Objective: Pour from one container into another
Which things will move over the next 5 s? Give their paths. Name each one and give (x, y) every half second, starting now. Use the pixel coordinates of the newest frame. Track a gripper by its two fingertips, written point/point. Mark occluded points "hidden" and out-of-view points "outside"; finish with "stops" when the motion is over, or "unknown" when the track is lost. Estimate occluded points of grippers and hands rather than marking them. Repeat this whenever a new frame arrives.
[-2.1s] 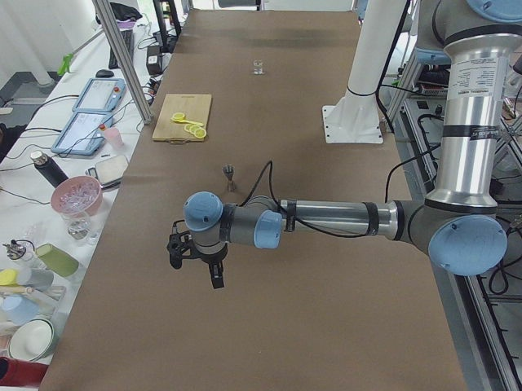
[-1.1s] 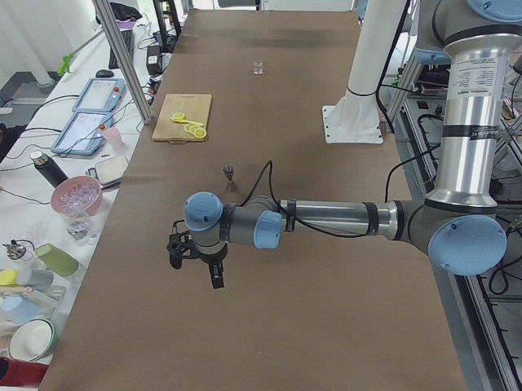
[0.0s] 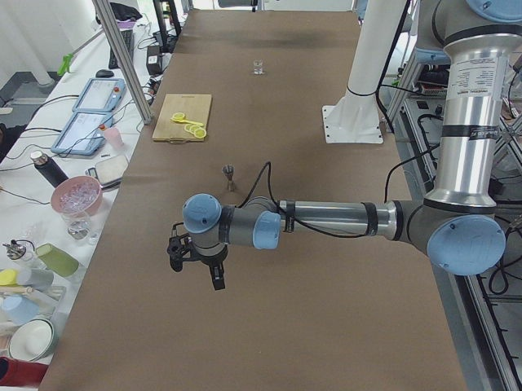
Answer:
robot's left gripper: (220, 283)/(217, 255) (225, 276)/(220, 248) (229, 276)/(223, 247) (226, 275)/(221, 247) (219, 266)/(214, 238) (215, 254)/(209, 227) (236, 206)/(226, 184) (260, 169)/(248, 151) (269, 154)/(259, 138) (264, 162)/(255, 146) (260, 169)/(254, 152)
robot's right gripper: (255, 13)/(254, 7) (258, 22)/(255, 17) (259, 31)/(254, 26) (255, 35)/(248, 31) (252, 38)/(244, 33) (255, 40)/(244, 34) (266, 45)/(253, 41) (273, 51)/(259, 48) (272, 55)/(258, 52) (269, 58)/(256, 56) (267, 61)/(254, 58)

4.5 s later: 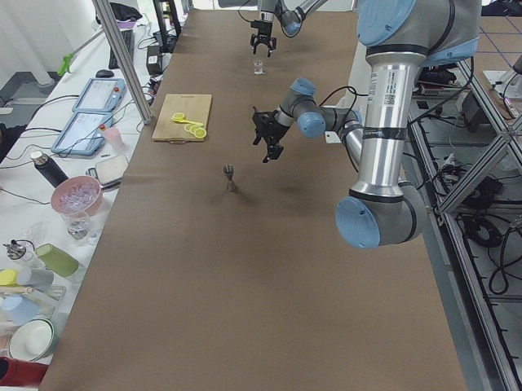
robot's left gripper: (264, 162)/(256, 146) (260, 169)/(254, 152) (257, 170)/(252, 153) (250, 170)/(245, 154) (244, 172)/(240, 157) (243, 180)/(238, 164) (241, 187)/(235, 172) (237, 189)/(231, 173) (233, 188)/(228, 173) (231, 187)/(226, 173) (229, 185)/(224, 171)

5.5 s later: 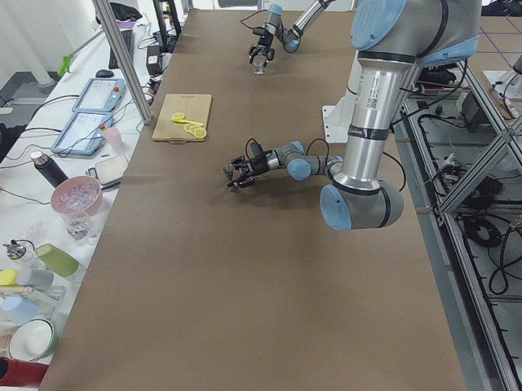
steel jigger: (229, 178) (229, 178) (229, 178) (229, 174) (227, 163) (227, 146) (226, 128) (235, 117) (247, 108) (261, 105) (264, 105)
robot's left gripper: (228, 185)/(224, 172) (227, 187)/(223, 176) (225, 185)/(223, 179) (224, 182)/(223, 179) (218, 167)/(217, 164) (216, 155)/(216, 152) (220, 135)/(220, 131) (234, 118)/(235, 116) (244, 113)/(245, 110) (259, 109)/(261, 106) (263, 108)/(265, 105)

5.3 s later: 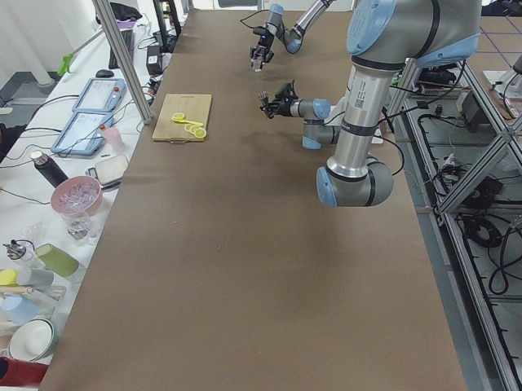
steel jigger: (266, 104) (265, 99) (264, 93) (265, 88) (266, 84) (264, 84) (261, 85) stops
small clear glass cup: (257, 64) (256, 63) (256, 61) (255, 60) (254, 59) (254, 56) (250, 47) (250, 47) (251, 49) (252, 52) (254, 53)
robot's left gripper: (262, 109)/(264, 106) (261, 107)/(263, 105) (261, 100)/(264, 98) (259, 92)/(262, 90) (262, 85)/(266, 84) (259, 85)/(263, 84) stops
robot's right gripper: (261, 70)/(253, 68) (260, 67)/(253, 66) (259, 66)/(252, 64) (260, 66)/(252, 65) (259, 66)/(251, 65) (259, 62)/(251, 61) (255, 53)/(247, 52) (255, 51)/(247, 50) (258, 52)/(249, 51) (256, 57)/(247, 55) (259, 61)/(250, 59)

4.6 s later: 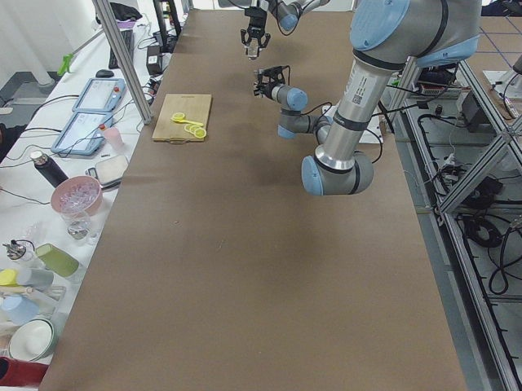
small clear glass cup: (252, 52) (254, 53) (256, 54) (258, 56) (258, 58) stops
robot's right gripper: (257, 58)/(248, 56) (260, 62)/(250, 60) (262, 63)/(252, 61) (263, 63)/(253, 62) (263, 65)/(253, 63) stops

